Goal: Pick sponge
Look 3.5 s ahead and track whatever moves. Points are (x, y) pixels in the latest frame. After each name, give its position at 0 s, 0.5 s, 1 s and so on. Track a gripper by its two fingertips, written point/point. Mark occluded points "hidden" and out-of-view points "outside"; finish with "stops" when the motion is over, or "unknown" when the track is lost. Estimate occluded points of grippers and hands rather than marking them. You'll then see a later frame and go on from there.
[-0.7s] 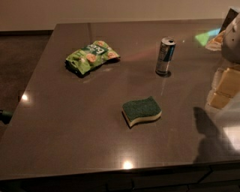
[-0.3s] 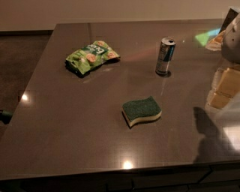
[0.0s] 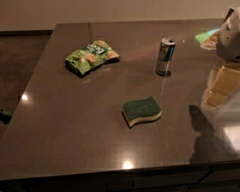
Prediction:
green and yellow sponge: (142, 111) (142, 111) (142, 111) (142, 111) (141, 111) (141, 110) (142, 96) (142, 83)
robot gripper: (201, 47)/(206, 108) (173, 56)/(183, 114) (155, 67)/(169, 121) (143, 78)/(159, 128) (138, 91)/(151, 124) (138, 99)/(146, 117) (138, 86)/(148, 104) (138, 72)/(149, 91)

